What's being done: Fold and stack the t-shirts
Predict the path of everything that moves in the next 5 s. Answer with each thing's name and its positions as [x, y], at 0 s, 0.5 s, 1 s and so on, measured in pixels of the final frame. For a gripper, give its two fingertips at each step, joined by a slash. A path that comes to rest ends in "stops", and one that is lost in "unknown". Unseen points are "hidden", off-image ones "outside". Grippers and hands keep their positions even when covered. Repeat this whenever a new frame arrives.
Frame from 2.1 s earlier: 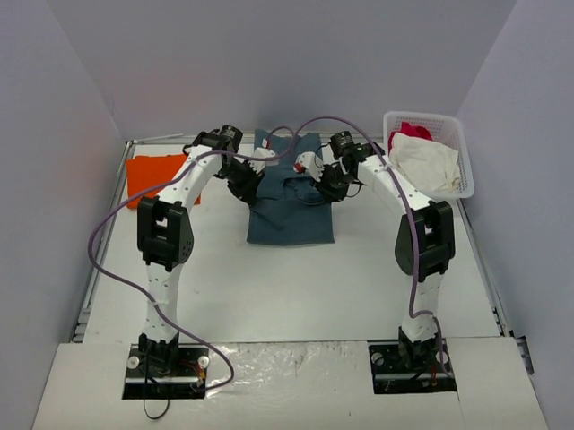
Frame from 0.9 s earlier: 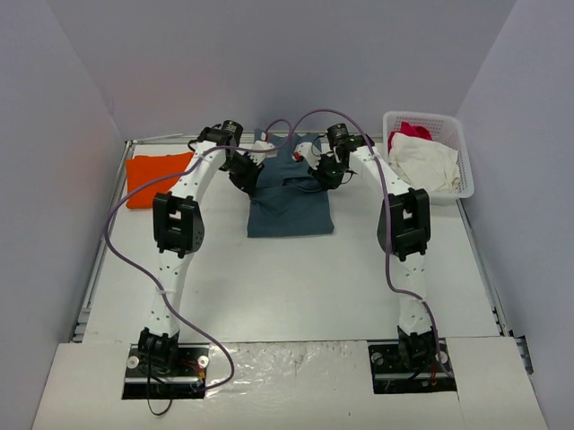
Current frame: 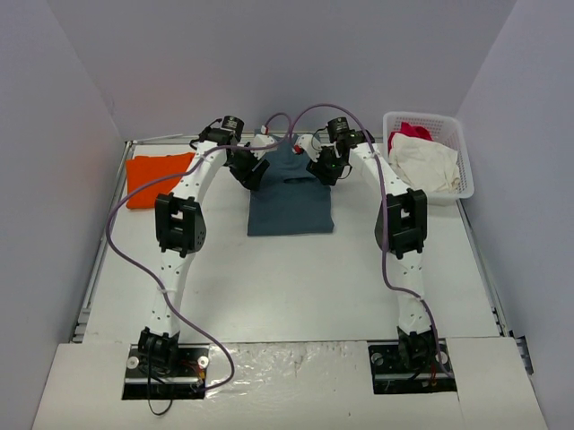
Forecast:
left gripper: [251, 190]/[266, 165] [239, 205]/[257, 179] [244, 266]/[271, 256] [246, 258]/[273, 248] [241, 248]/[268, 236] [240, 249]/[267, 236] [242, 247]/[267, 234] [244, 241]/[257, 232] [242, 238]/[251, 234] [244, 243]/[250, 241] [244, 244]/[250, 242]
right gripper: [329, 185]/[309, 167] [334, 189]/[313, 166] [341, 216]/[328, 186] [343, 221]/[329, 189] [343, 222]/[330, 191] [345, 223]/[331, 192] [345, 223]/[331, 193] [346, 225]/[331, 194] [348, 233]/[336, 205] [335, 243]/[322, 226] [330, 242]/[319, 229]

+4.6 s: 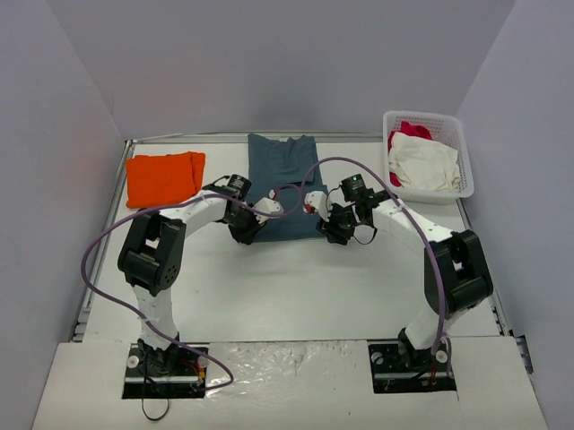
blue-grey t-shirt: [286, 190] [285, 190] [284, 191] [285, 196] [286, 223] [286, 248] [286, 245] [282, 236] [278, 226] stops
left gripper: [244, 243]/[250, 241] [244, 244]/[250, 242] [244, 246]/[249, 243] [243, 251]/[248, 248] [238, 261]/[243, 258] [233, 270]/[238, 265] [234, 245]/[238, 241] [234, 223]/[244, 210] [227, 207]/[245, 179] [206, 199]/[221, 164] [175, 212]/[162, 176]
right gripper: [333, 243]/[319, 228] [329, 242]/[319, 230] [327, 241]/[320, 233] [331, 244]/[326, 238] [338, 251]/[334, 246] [345, 256]/[341, 251] [338, 233]/[334, 228] [327, 214]/[320, 202] [316, 206]/[299, 184] [313, 214]/[284, 197] [271, 261]/[240, 258]

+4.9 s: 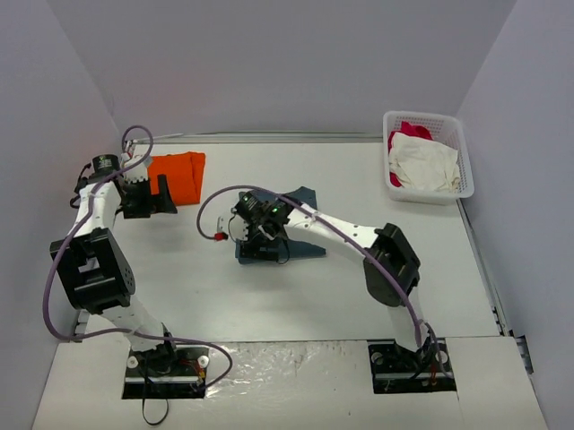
blue-grey t-shirt: [278, 226] [278, 226] [278, 226] [279, 226] [281, 226] [281, 226] [277, 223] [265, 214] [252, 206] [221, 188] [192, 183]
left gripper: [175, 212]/[162, 176] [173, 209]/[158, 174] [177, 213]/[161, 178] [200, 213]/[174, 179] [221, 219]/[212, 187] [239, 216]/[230, 190] [246, 208]/[239, 188] [236, 203]/[235, 192] [226, 197]/[232, 196] [200, 174]/[205, 173] [172, 166]/[178, 164]
right gripper: [274, 260]/[242, 256] [258, 271]/[224, 271] [250, 266]/[221, 267] [242, 262]/[233, 262] [239, 255]/[232, 254] [237, 252]/[230, 251] [256, 253]/[244, 250] [304, 255]/[281, 247] [353, 257]/[318, 244] [349, 257]/[318, 239] [345, 260]/[318, 239]

